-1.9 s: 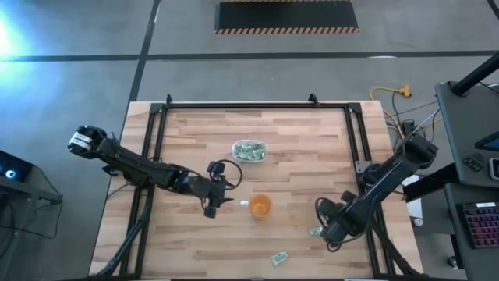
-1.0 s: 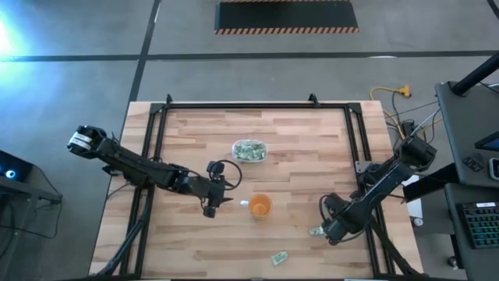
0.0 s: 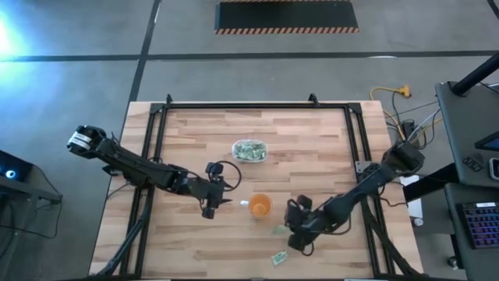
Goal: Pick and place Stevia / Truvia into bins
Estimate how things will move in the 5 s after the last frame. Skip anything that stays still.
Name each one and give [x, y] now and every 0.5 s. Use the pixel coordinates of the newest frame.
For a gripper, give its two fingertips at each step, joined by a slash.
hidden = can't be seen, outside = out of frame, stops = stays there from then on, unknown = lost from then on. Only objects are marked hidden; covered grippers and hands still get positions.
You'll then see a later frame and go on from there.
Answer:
green sweetener packet: hidden [299, 240] hidden hidden hidden [289, 251] stops
robot's left gripper: [233, 188]/[232, 198] [230, 202]/[227, 213] [228, 206]/[225, 216] [221, 218]/[216, 228] [220, 216]/[216, 227] [220, 216]/[216, 226] [221, 216]/[217, 227] [222, 216]/[218, 226] [221, 215]/[218, 226] [220, 211]/[217, 221] [223, 208]/[220, 219]
robot's right gripper: [286, 225]/[286, 224] [305, 233]/[306, 232] [286, 233]/[287, 232] [265, 230]/[265, 229] [286, 228]/[286, 226] [297, 230]/[297, 229] [303, 228]/[304, 224] [303, 232]/[305, 226] [296, 220]/[296, 220] [274, 164]/[274, 164] [256, 141]/[256, 141]

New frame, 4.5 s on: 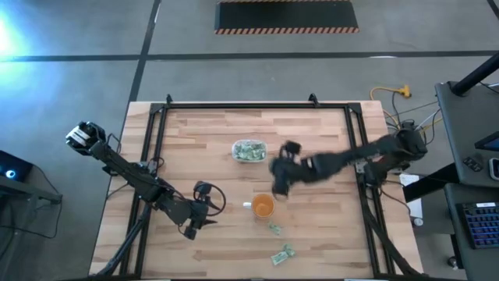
green sweetener packet: [275, 228] [275, 228] [275, 228] [275, 228] [275, 228] [275, 228] [277, 227] [283, 223] [284, 219] stops
robot's left gripper: [220, 211]/[217, 221] [223, 208]/[220, 219] [225, 207]/[223, 218] [237, 219]/[234, 230] [247, 225]/[243, 235] [242, 218]/[239, 228] [241, 215]/[239, 226] stops
robot's right gripper: [274, 164]/[274, 164] [256, 141]/[256, 141] [256, 142]/[256, 139] [272, 163]/[271, 158] [285, 199]/[285, 193] [281, 228]/[280, 223] [276, 232]/[276, 227] [281, 226]/[282, 223] [283, 221]/[284, 218] [283, 222]/[285, 214] [286, 224]/[287, 219]

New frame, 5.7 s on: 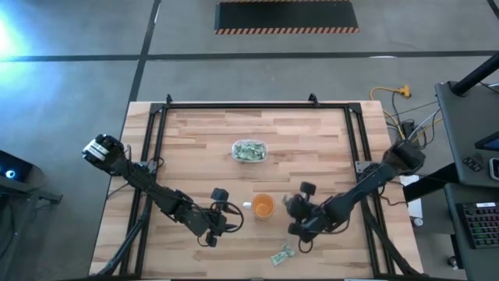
green sweetener packet: [287, 201] [274, 166] [260, 148] [253, 145] stops
green sweetener packet: [288, 251] [288, 251] [288, 251] [288, 251] [288, 251] [288, 251] [288, 251] [288, 251] [288, 251] [290, 245] [292, 232]
robot's right gripper: [286, 203]/[286, 203] [276, 167]/[276, 167] [264, 147]/[264, 147] [255, 148]/[255, 148] [256, 151]/[257, 145] [280, 183]/[280, 177] [294, 217]/[293, 211] [291, 246]/[289, 240] [288, 247]/[287, 242] stops

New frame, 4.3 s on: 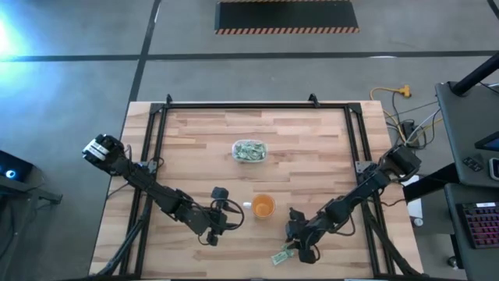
green sweetener packet: [288, 251] [291, 238] [293, 225] [287, 191] [272, 160] [260, 148] stops
robot's left gripper: [240, 213]/[238, 224] [240, 213]/[238, 224] [240, 213]/[238, 224] [240, 213]/[238, 223] [240, 213]/[238, 223] [240, 213]/[238, 223] [240, 213]/[238, 223] [240, 212]/[238, 223] [240, 212]/[238, 222] [242, 224]/[239, 234] [261, 251]/[255, 262]
robot's right gripper: [287, 248]/[286, 243] [287, 245]/[287, 245] [292, 235]/[292, 235] [287, 184]/[287, 184] [272, 157]/[272, 157] [260, 141]/[260, 141] [259, 142]/[259, 141] [261, 154]/[262, 149] [276, 206]/[274, 201] [287, 237]/[285, 232] [292, 226]/[292, 222]

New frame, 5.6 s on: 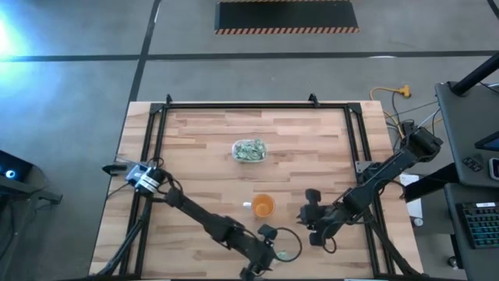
green sweetener packet: [279, 258] [279, 258] [279, 258] [279, 257] [282, 252] [289, 223] [280, 173] [259, 151] [249, 146] stops
robot's left gripper: [277, 260]/[272, 270] [275, 252]/[271, 262] [244, 236]/[241, 247] [227, 217]/[227, 228] [225, 215]/[225, 226] [223, 212]/[222, 224] [224, 209]/[223, 220] [224, 202]/[224, 212] [221, 185]/[223, 195] [220, 179]/[224, 188] [220, 179]/[223, 188]
robot's right gripper: [297, 222]/[297, 219] [297, 226]/[297, 223] [285, 252]/[283, 248] [280, 260]/[278, 255] [280, 255]/[279, 253] [290, 223]/[290, 223] [283, 168]/[283, 168] [255, 146]/[255, 146] [250, 144]/[250, 144] [246, 154]/[246, 154] [248, 154]/[248, 154]

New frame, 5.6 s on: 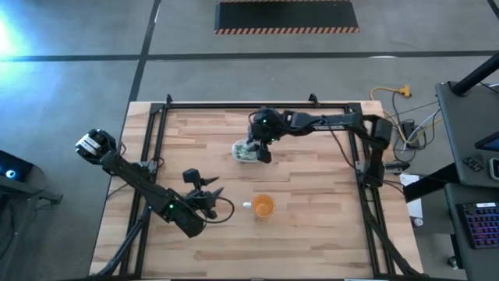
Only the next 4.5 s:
robot's left gripper: [219, 178]/[223, 187] [203, 155]/[210, 162] [230, 172]/[233, 184] [233, 132]/[235, 144] [219, 130]/[222, 141] [202, 139]/[204, 149] [203, 145]/[205, 155] [202, 147]/[204, 156] [199, 146]/[201, 156] [195, 146]/[197, 155]
robot's right gripper: [247, 151]/[247, 145] [259, 146]/[258, 138] [271, 147]/[270, 139] [291, 145]/[290, 137] [305, 154]/[304, 147] [308, 159]/[307, 152] [311, 156]/[310, 148] [311, 169]/[309, 162] [312, 172]/[311, 166] [319, 173]/[317, 167]

